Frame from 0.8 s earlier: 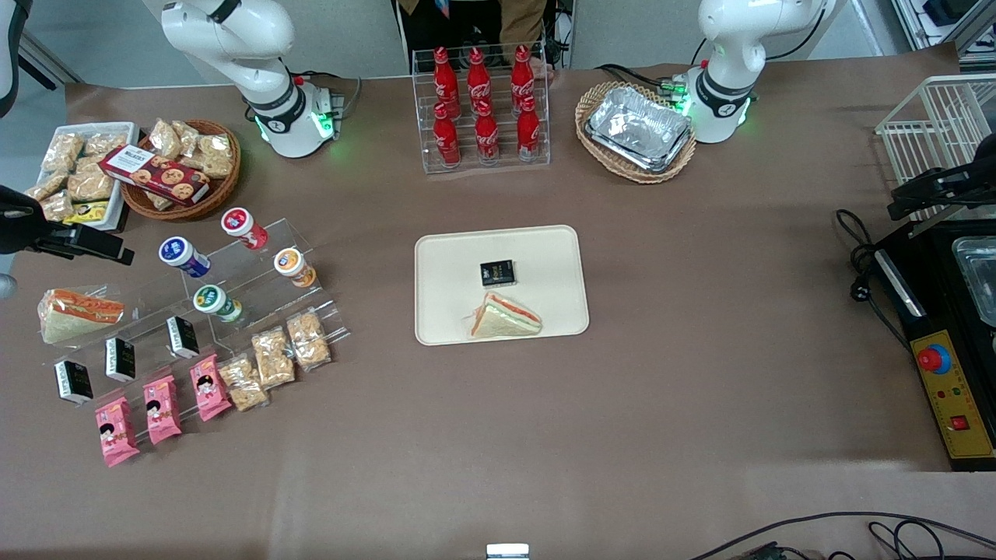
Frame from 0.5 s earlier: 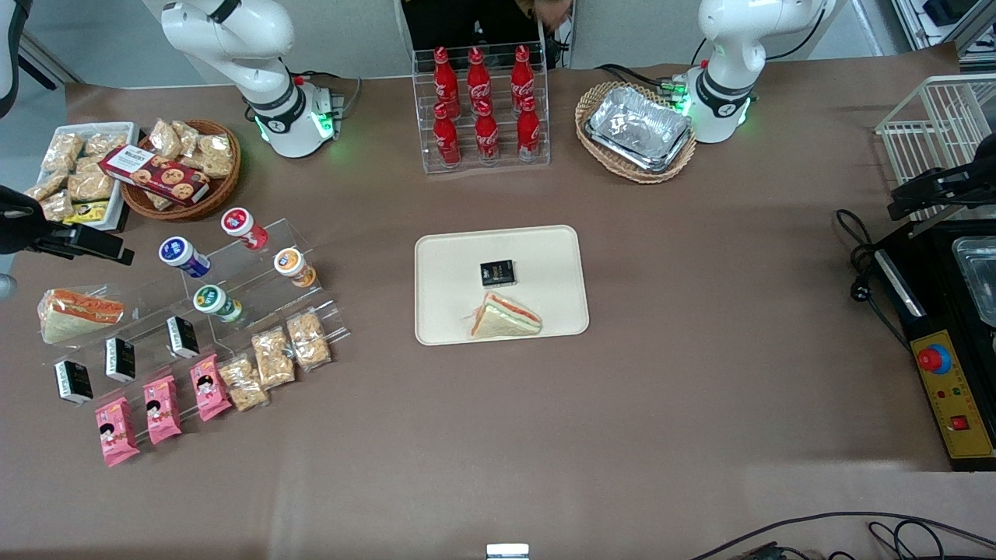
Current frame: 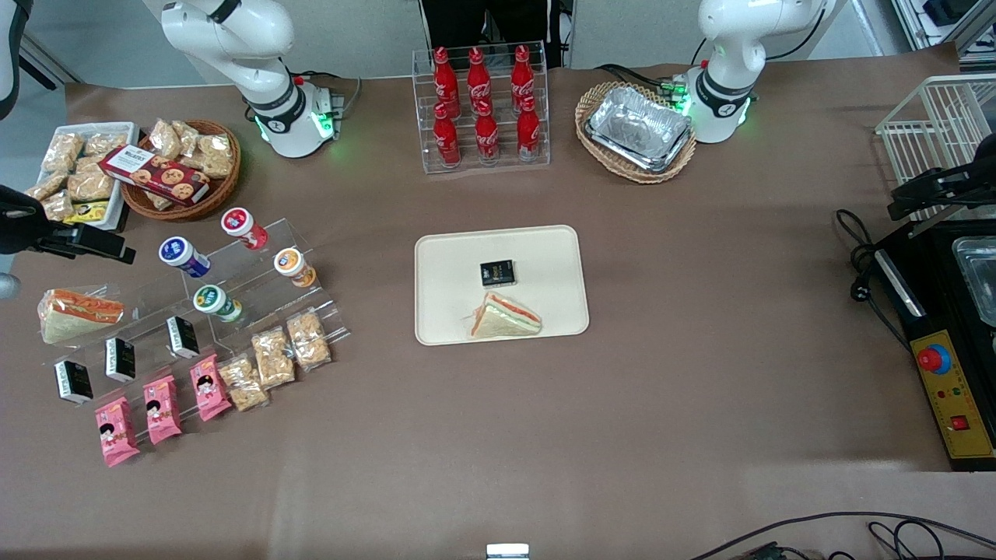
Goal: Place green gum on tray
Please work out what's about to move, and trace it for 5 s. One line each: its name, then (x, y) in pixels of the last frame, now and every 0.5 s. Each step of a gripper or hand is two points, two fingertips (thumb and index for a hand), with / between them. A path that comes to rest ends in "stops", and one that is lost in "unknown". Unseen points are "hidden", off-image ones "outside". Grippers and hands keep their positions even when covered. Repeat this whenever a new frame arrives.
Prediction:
green gum bottle: (218, 303) (218, 303) (218, 303) (218, 303) (218, 303) (217, 303) (204, 294) (164, 263) (218, 232) (326, 223) (392, 245)
hand on the left: outside outside outside outside outside (456, 3)/(449, 8) (445, 10)/(440, 17) (429, 7)/(425, 14) (413, 2)/(409, 8) (416, 4)/(413, 11) (426, 13)/(421, 22)
hand on the right: outside outside outside outside outside (531, 2)/(538, 5) (550, 2)/(557, 8) (556, 3)/(562, 10) (543, 3)/(548, 9) (539, 4)/(544, 10) (545, 13)/(549, 22)
gripper: (80, 253)/(132, 257) (98, 251)/(149, 254) (151, 279)/(197, 277) (166, 302)/(211, 298) (186, 309)/(229, 304) (203, 308)/(231, 304) (188, 302)/(215, 298) (121, 266)/(154, 262) (177, 231)/(210, 229) (320, 214)/(352, 217) (375, 241)/(403, 242)

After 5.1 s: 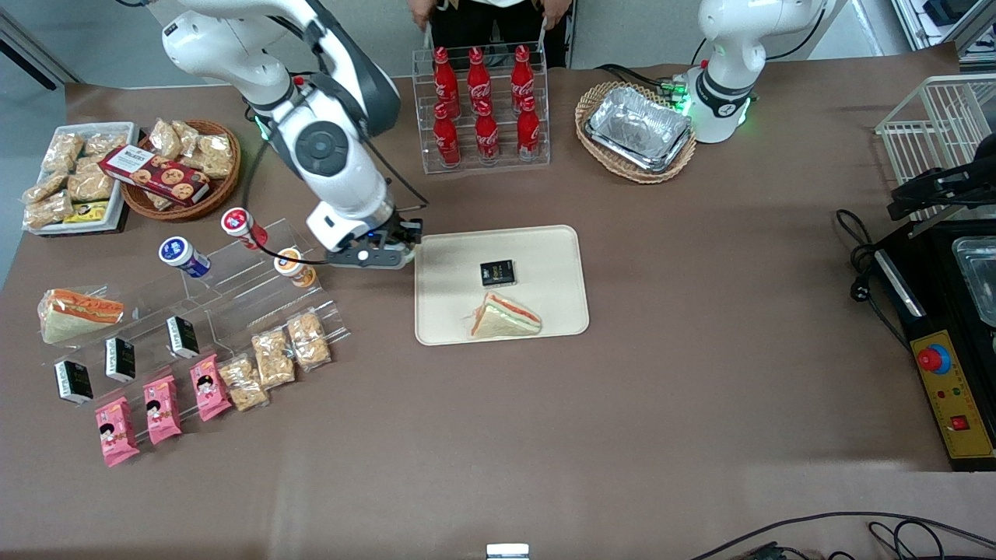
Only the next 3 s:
green gum bottle: (400, 247) hidden (442, 261) stops
hand on the left: (430, 19)/(423, 28) (470, 12)/(459, 28) (461, 19)/(450, 33) (464, 21)/(454, 35) (465, 22)/(456, 36) (458, 27)/(449, 41) (450, 33)/(440, 47)
hand on the right: (545, 19)/(549, 28) (507, 6)/(514, 16) (522, 8)/(529, 18) (535, 4)/(542, 9) (543, 2)/(551, 5) (534, 5)/(542, 13) (521, 9)/(531, 20)
gripper: (384, 244)/(411, 245) (424, 255)/(448, 255) (430, 262)/(454, 262) (417, 266)/(456, 267) (291, 266)/(335, 267) (177, 257)/(222, 255) unknown

